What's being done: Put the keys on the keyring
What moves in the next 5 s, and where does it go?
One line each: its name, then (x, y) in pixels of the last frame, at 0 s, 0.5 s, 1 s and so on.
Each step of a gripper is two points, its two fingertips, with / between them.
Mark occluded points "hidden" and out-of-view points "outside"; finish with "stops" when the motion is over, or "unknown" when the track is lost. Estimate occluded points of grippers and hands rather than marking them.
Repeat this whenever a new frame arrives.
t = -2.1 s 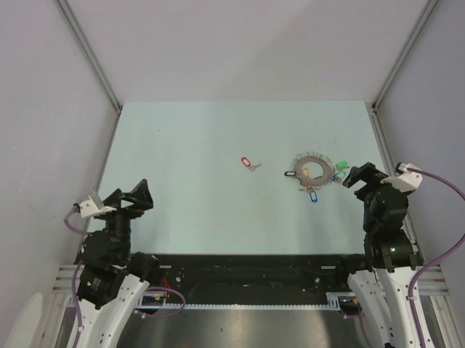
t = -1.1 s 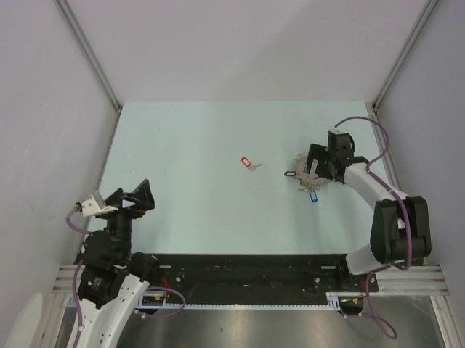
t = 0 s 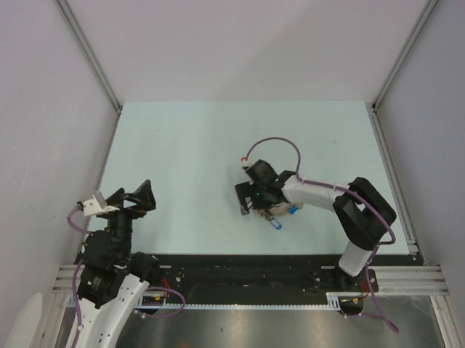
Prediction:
large metal keyring with tagged keys: (271, 201) (254, 212) (256, 211) (261, 208) (263, 208) (261, 210) (259, 212) (275, 208) (277, 203) stops
robot's right gripper: (243, 212)/(264, 205) (233, 209)/(252, 201) (251, 224)/(263, 218) (275, 207)/(293, 204) (241, 195)/(259, 192) (241, 202)/(253, 199) (242, 222)/(249, 214) (274, 217)/(287, 206) (257, 206)/(268, 196) (256, 193)/(261, 185) (252, 194)/(254, 190)

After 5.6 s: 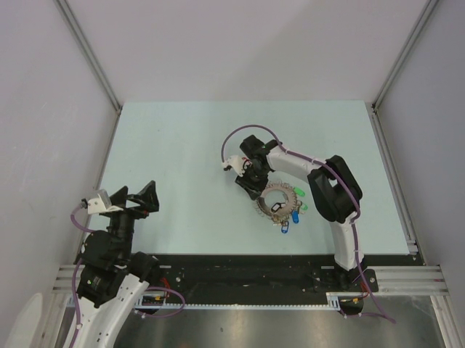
large metal keyring with tagged keys: (278, 203) (274, 206) (271, 209) (270, 210) (270, 210) (270, 210) (270, 210) (270, 210) (263, 203) (258, 198) (258, 200)
robot's left gripper: (127, 186)/(152, 181) (127, 186)/(152, 181) (129, 185)/(154, 181) (129, 185)/(154, 181) (129, 185)/(154, 181) (129, 185)/(154, 181) (130, 185)/(155, 181) (131, 185)/(156, 181) (140, 183)/(165, 182) (172, 176)/(195, 183) (210, 171)/(226, 187)
robot's right gripper: (253, 199)/(255, 194) (250, 197)/(250, 197) (247, 201)/(247, 200) (248, 206)/(252, 200) (239, 200)/(242, 197) (244, 201)/(246, 199) (246, 200)/(248, 199) (250, 199)/(250, 199) (249, 188)/(249, 188) (257, 173)/(257, 173) (259, 179)/(259, 179)

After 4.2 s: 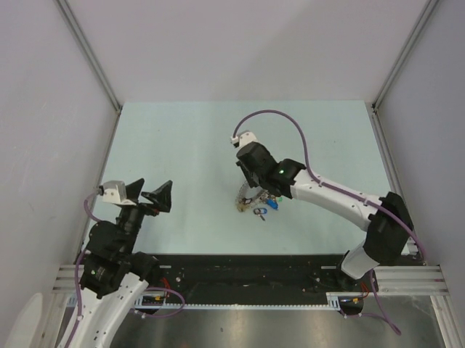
large metal keyring with tagged keys: (256, 196) (259, 199) (254, 199) (249, 197) (241, 208) (245, 201) (246, 198) (244, 199) (243, 201) (240, 208) (236, 209)
robot's left gripper: (144, 179)/(170, 180) (191, 176)/(210, 186) (223, 172)/(235, 188) (233, 175)/(238, 186) (228, 170)/(234, 176) (224, 172)/(231, 181) (235, 188)/(237, 195) (238, 190)/(239, 195) (240, 191)/(240, 195) (240, 194)/(240, 194) (235, 194)/(235, 194)
robot's right gripper: (252, 174)/(252, 174) (259, 176)/(259, 176) (255, 180)/(255, 180) (245, 175)/(245, 175) (237, 188)/(237, 188) (242, 185)/(242, 185) (242, 185)/(242, 185) (240, 187)/(240, 187) (237, 188)/(237, 188) (238, 189)/(238, 188) (246, 192)/(251, 178)

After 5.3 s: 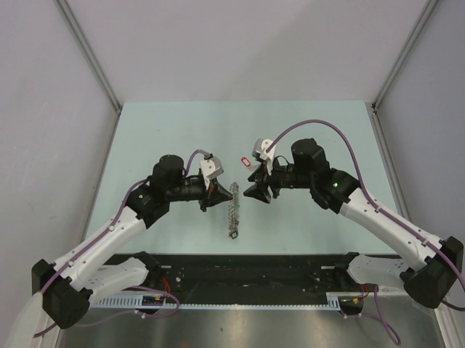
robot's left gripper: (232, 197)/(232, 197) (229, 201)/(229, 201) (229, 203)/(229, 203) (228, 205)/(228, 205) (228, 203)/(228, 203) (223, 186)/(227, 196) (225, 179)/(229, 190) (231, 188)/(232, 192) (232, 191)/(232, 192) (232, 189)/(233, 192) (232, 185)/(234, 190)
robot's right gripper: (244, 193)/(248, 180) (234, 201)/(234, 192) (228, 201)/(228, 195) (229, 201)/(229, 198) (229, 201)/(229, 200) (233, 200)/(233, 200) (237, 188)/(237, 188) stops

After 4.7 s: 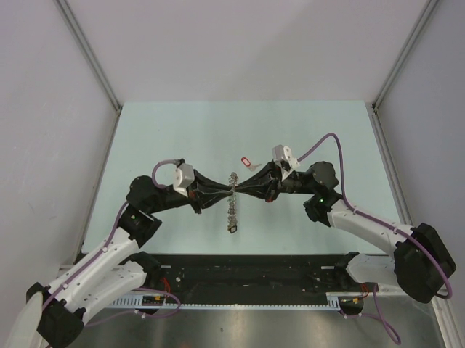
large metal keyring with tagged keys: (232, 202) (234, 205) (235, 208) (233, 207) (232, 214) (231, 216) (231, 216) (232, 207) (237, 196) (245, 196) (228, 198)
robot's left gripper: (232, 188)/(233, 192) (232, 184)/(233, 188) (234, 190)/(234, 190) (231, 193)/(231, 193) (230, 199)/(230, 199) (230, 201)/(230, 201) (230, 202)/(230, 202) (215, 182)/(218, 189) (224, 180)/(227, 187) (233, 184)/(235, 191) (230, 186)/(232, 195)
robot's right gripper: (234, 188)/(234, 188) (234, 188)/(234, 188) (234, 190)/(234, 189) (239, 189)/(240, 179) (234, 199)/(234, 193) (231, 200)/(231, 197) (230, 201)/(230, 201) (232, 193)/(232, 193) (239, 178)/(239, 178) (232, 179)/(232, 179) (231, 180)/(231, 180)

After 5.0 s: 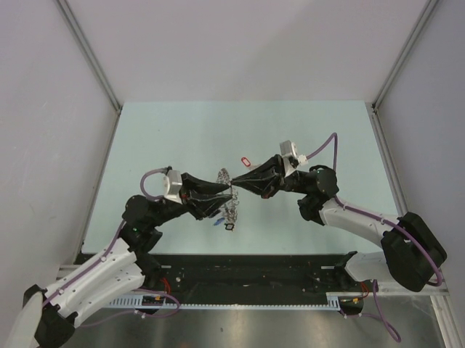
large metal keyring with tagged keys: (227, 198) (243, 199) (223, 201) (227, 202) (239, 202) (240, 200) (240, 201) (234, 207) (230, 212) (232, 207) (241, 207)
robot's left gripper: (229, 186)/(232, 195) (224, 187)/(226, 192) (225, 185)/(226, 188) (229, 187)/(230, 189) (230, 188)/(230, 188) (231, 185)/(231, 185) (233, 193)/(233, 193) (232, 196)/(232, 196) (232, 196)/(232, 196) (223, 186)/(228, 199) (227, 187)/(231, 197)
robot's right gripper: (231, 180)/(231, 180) (232, 182)/(232, 182) (232, 183)/(232, 183) (231, 183)/(231, 183) (231, 184)/(231, 184) (237, 185)/(237, 176) (239, 182)/(239, 174) (234, 195)/(234, 189) (234, 195)/(234, 195) (235, 193)/(235, 193) (238, 192)/(238, 192)

